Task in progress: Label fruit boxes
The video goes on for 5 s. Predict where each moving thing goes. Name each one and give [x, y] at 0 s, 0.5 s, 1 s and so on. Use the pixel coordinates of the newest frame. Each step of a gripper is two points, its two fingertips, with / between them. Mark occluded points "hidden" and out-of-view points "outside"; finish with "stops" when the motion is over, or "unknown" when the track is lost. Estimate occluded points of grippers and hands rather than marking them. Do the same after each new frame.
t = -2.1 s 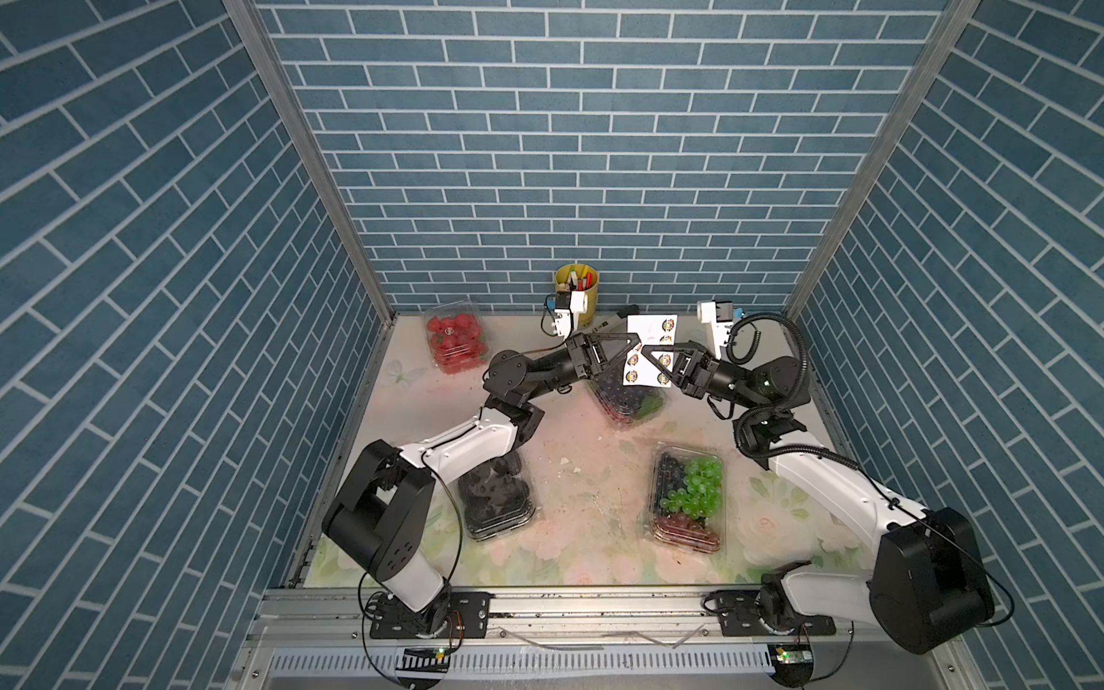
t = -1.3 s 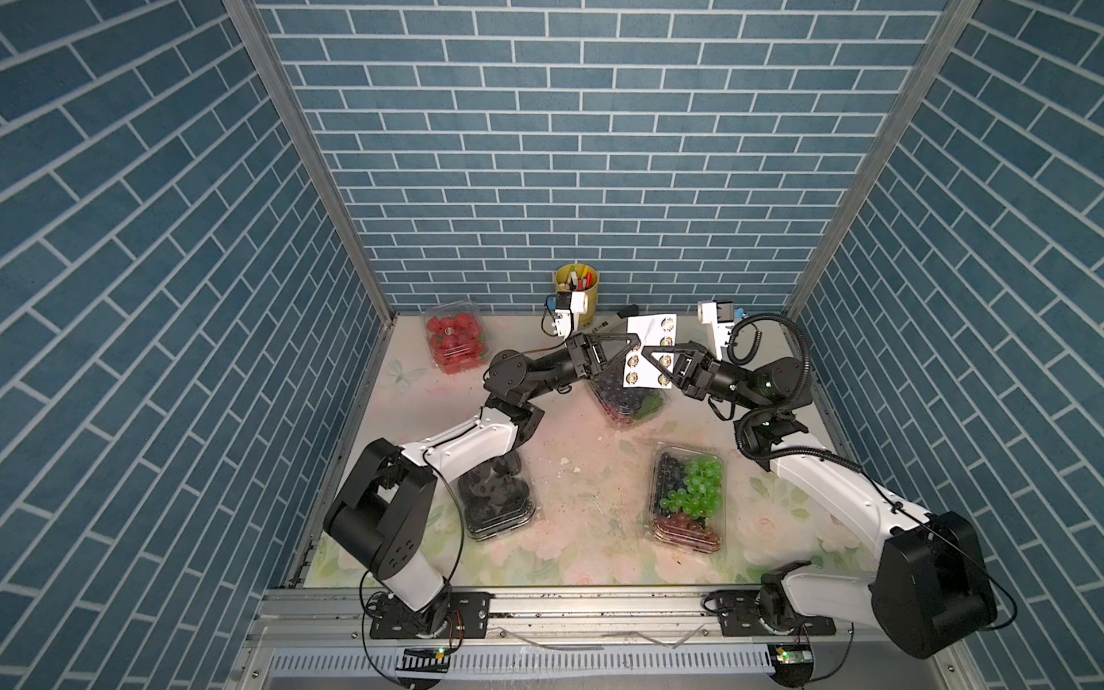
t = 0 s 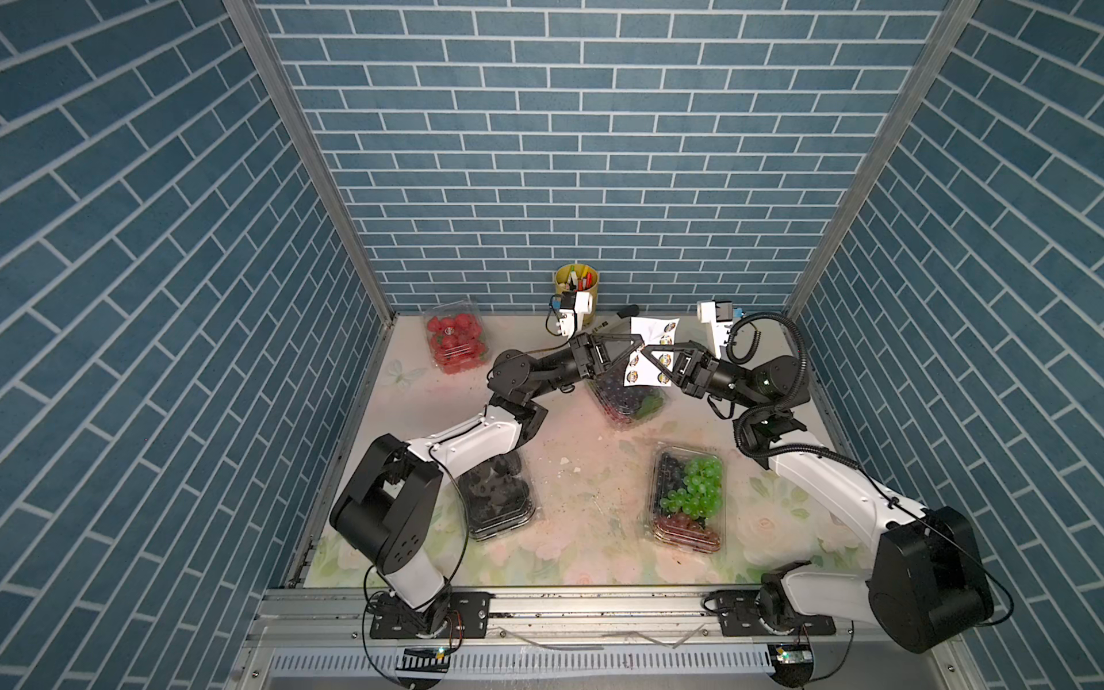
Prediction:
white sticker sheet: [652, 352] [652, 352] [652, 352] [651, 354] [651, 356] [652, 357] [658, 361] [652, 367] [647, 372] [642, 376] [640, 378]
round fruit sticker: [635, 343] [637, 343] [637, 343] [637, 344] [637, 346] [637, 349] [643, 354] [638, 361] [632, 366] [627, 371] [624, 373]
left gripper: [643, 340]/[640, 336] [643, 340]/[642, 338] [643, 340]/[642, 338] [643, 341]/[642, 338] [640, 340]/[638, 337] [621, 334]/[618, 330] [601, 346]/[597, 343] [621, 375]/[618, 370] [625, 376]/[622, 371] stops
right gripper: [642, 350]/[645, 348] [642, 350]/[645, 348] [642, 350]/[645, 348] [640, 351]/[643, 349] [639, 353]/[643, 351] [644, 357]/[647, 356] [650, 361]/[653, 359] [644, 367]/[648, 366] [637, 372]/[641, 370] [631, 376]/[634, 374] [628, 378]/[631, 376]

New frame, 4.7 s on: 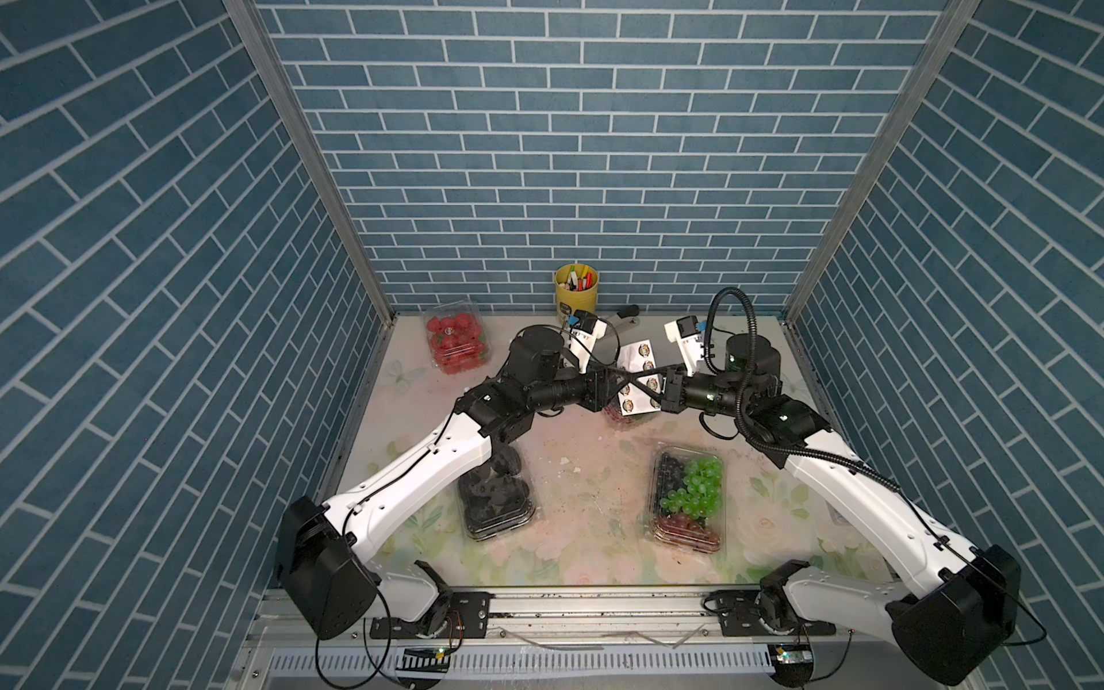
white sticker sheet: [640, 378] [640, 378] [640, 378] [638, 378] [637, 377] [643, 380] [655, 387] [657, 396] stops
left gripper: [631, 378]/[628, 373] [631, 378]/[629, 373] [629, 375]/[627, 371] [620, 372]/[618, 369] [615, 370]/[613, 366] [601, 378]/[599, 374] [576, 392]/[574, 389] [530, 425]/[526, 423] [500, 470]/[496, 469] [499, 482]/[496, 481] [501, 483]/[498, 481]
right gripper: [628, 378]/[631, 376] [628, 378]/[631, 376] [628, 378]/[631, 376] [628, 378]/[631, 376] [628, 378]/[631, 376] [635, 381]/[639, 379] [648, 387]/[651, 385] [650, 396]/[654, 395] stops

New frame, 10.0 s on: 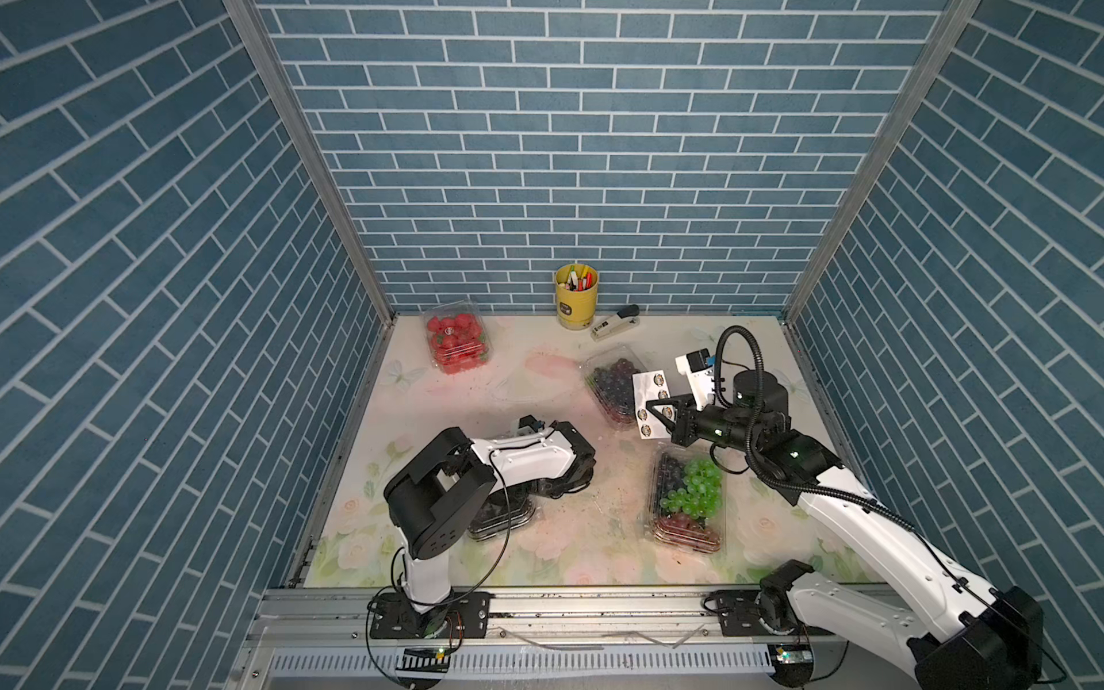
left gripper: [512, 481]/[509, 474] [516, 481]/[512, 474] [521, 488]/[515, 482] [521, 492]/[514, 487] [513, 495]/[507, 492] [507, 497]/[500, 495] [500, 494]/[495, 492] stops

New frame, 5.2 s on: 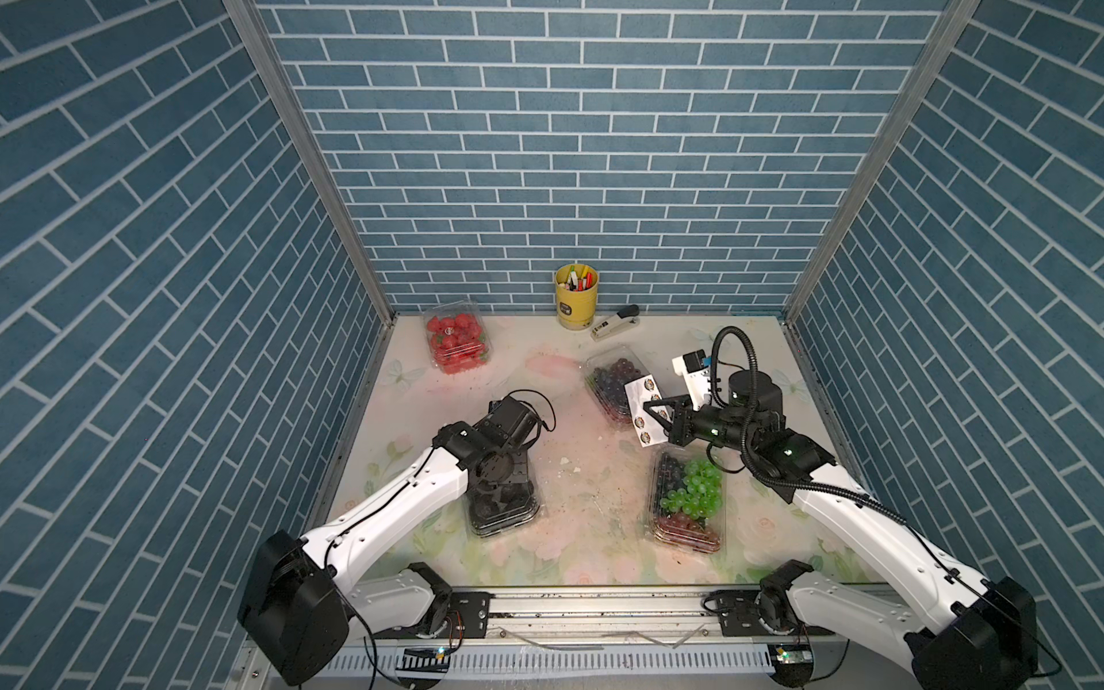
white sticker sheet: [647, 411] [647, 411] [647, 411] [657, 401] [667, 391] [673, 363] [667, 349] stops
left gripper: [497, 495]/[492, 493] [497, 495]/[492, 493] [504, 486]/[499, 485] [543, 447]/[539, 445] [582, 408]/[580, 405] [617, 379]/[614, 374] [637, 364]/[634, 359] [647, 354]/[644, 348] stops
right gripper: [643, 405]/[647, 404] [643, 405]/[647, 404] [643, 405]/[647, 404] [653, 396]/[657, 394] [663, 387]/[667, 385] [672, 358]/[676, 356] [667, 342]/[670, 340] [664, 342]/[667, 340] [662, 346]/[666, 344] [659, 354]/[662, 351] [654, 362]/[657, 359]

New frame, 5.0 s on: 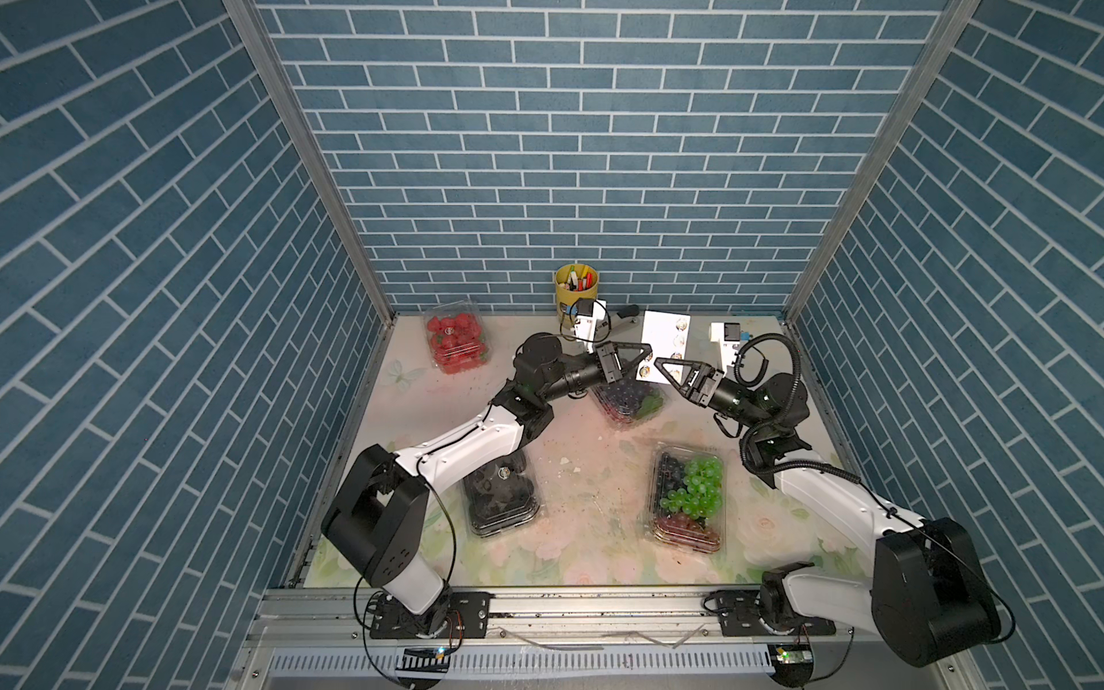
white sticker sheet: [664, 347] [666, 348] [668, 350] [668, 350] [668, 349] [668, 350] [667, 352] [667, 356] [666, 360] [663, 365] [659, 371]
left gripper: [652, 350]/[649, 345] [656, 350]/[652, 347] [659, 348]/[656, 345] [659, 348]/[656, 345] [658, 347]/[656, 344] [661, 348]/[657, 345] [653, 350]/[650, 346] [641, 351]/[638, 348] [629, 353]/[627, 350] [635, 365]/[632, 361] [645, 380]/[642, 374]
right gripper: [654, 362]/[657, 359] [656, 362]/[659, 359] [656, 361]/[659, 359] [657, 360]/[661, 358] [657, 359]/[661, 357] [657, 359]/[661, 357] [658, 362]/[661, 360] [658, 367]/[662, 365] [659, 372]/[662, 370] [655, 377]/[658, 376] [649, 383]/[653, 382]

